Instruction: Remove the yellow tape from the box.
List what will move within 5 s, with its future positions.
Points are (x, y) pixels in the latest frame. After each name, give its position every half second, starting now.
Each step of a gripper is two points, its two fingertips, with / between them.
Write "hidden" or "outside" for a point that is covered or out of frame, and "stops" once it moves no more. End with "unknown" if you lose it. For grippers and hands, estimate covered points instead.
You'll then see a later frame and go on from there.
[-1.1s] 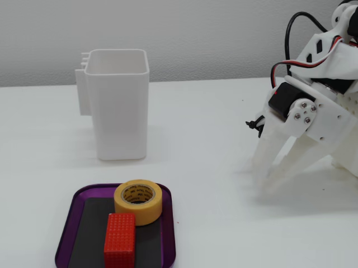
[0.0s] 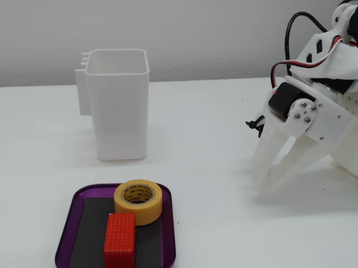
gripper: (285, 166)/(285, 166) (285, 166)/(285, 166) (285, 166)/(285, 166) (263, 146)/(261, 143) (232, 117)/(226, 110) (187, 163)/(180, 152) (174, 177)/(168, 165) (175, 175)/(169, 164) (173, 176)/(168, 165) (171, 178)/(168, 171) (182, 194)/(182, 193)

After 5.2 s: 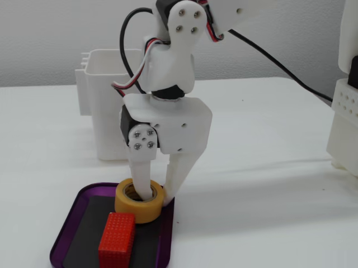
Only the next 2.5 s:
yellow tape roll: (139, 200) (183, 185) (227, 170) (224, 196) (222, 207) (222, 207)
gripper: (170, 189)/(170, 189) (174, 118)/(173, 118) (245, 157)/(245, 157) (252, 187)/(246, 181) (237, 88)/(226, 79) (274, 151)/(265, 141)

